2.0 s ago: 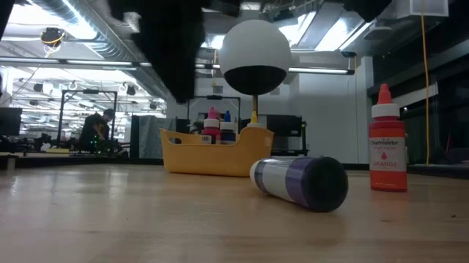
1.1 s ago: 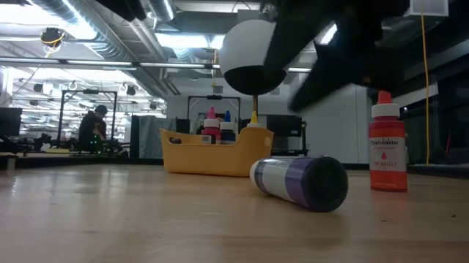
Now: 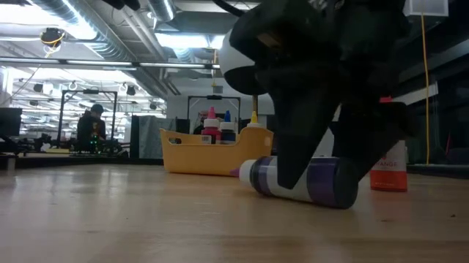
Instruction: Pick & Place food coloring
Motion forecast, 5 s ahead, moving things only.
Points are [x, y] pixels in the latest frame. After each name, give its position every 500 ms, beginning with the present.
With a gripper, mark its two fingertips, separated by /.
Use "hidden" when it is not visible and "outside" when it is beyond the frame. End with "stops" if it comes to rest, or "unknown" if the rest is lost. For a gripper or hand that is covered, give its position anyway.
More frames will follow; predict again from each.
purple food coloring bottle: [298, 180] [278, 180] [232, 60] [195, 20] [193, 4] hidden hidden hidden hidden hidden hidden
robot's left gripper: [138, 10]/[122, 9] [136, 12]/[119, 10] outside outside outside outside outside outside outside outside outside
robot's right gripper: [294, 218]/[340, 227] [288, 217]/[309, 223] [246, 61]/[257, 71] [207, 47]/[217, 56] outside/[193, 11] outside outside outside outside outside outside

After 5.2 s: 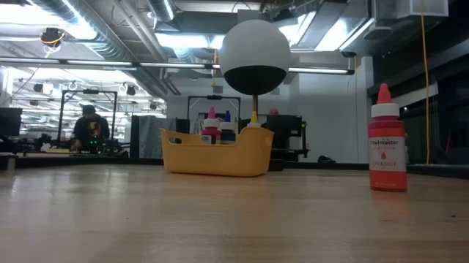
purple food coloring bottle: hidden [185, 15] [205, 45] [232, 75] [234, 101] [236, 127] [237, 137] stops
robot's left gripper: outside outside [198, 29]/[194, 24] [227, 63]/[226, 62] [227, 87]/[226, 87] [233, 106]/[233, 107] [233, 121]/[231, 122] [233, 124]/[232, 125] [237, 112]/[235, 115] [232, 54]/[233, 53] [221, 13]/[223, 11]
robot's right gripper: outside outside outside outside outside outside outside outside outside outside/[386, 22] [413, 92]/[374, 108]

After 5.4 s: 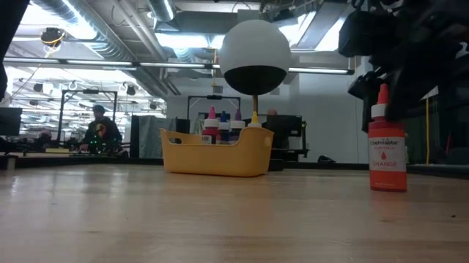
orange food coloring bottle: [387, 142] [390, 129] [306, 57] [240, 81] [229, 113] [232, 134] [240, 140] stops
robot's left gripper: [217, 1]/outside [217, 1]/outside outside outside outside outside outside outside outside [138, 29]/[138, 29] [124, 67]/[124, 67]
robot's right gripper: [389, 125]/[367, 135] [384, 121]/[373, 128] [298, 21]/[293, 31] [231, 63]/[230, 67] [216, 97]/[216, 99] [217, 118]/[218, 118] [218, 125]/[219, 127] [215, 51]/[217, 58] [289, 33]/[289, 34] [295, 16]/[295, 17] [296, 16]/[296, 16]

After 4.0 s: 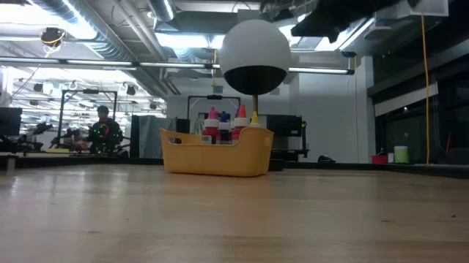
robot's left gripper: outside [138, 29]/[138, 29] [124, 67]/[124, 67] [125, 72]/[125, 72] stops
robot's right gripper: [289, 33]/[289, 34] [295, 16]/[295, 17] [296, 16]/[296, 16] [319, 28]/[319, 28] [369, 8]/[369, 8] [366, 71]/[366, 71] [367, 72]/[367, 72] [372, 71]/[370, 72] stops

